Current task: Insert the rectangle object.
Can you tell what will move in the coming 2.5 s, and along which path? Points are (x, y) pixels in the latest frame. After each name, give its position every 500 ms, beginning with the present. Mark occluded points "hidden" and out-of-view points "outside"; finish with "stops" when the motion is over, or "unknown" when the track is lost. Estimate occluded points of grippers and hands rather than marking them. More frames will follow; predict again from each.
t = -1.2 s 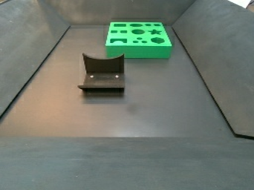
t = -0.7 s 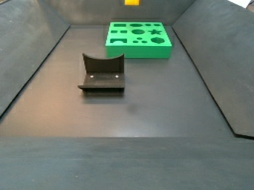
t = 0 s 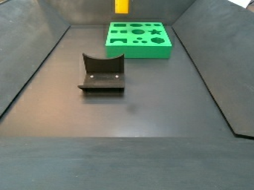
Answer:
yellow rectangular block: (122, 4) (117, 8) (117, 9) (119, 11) (120, 13) (121, 14)

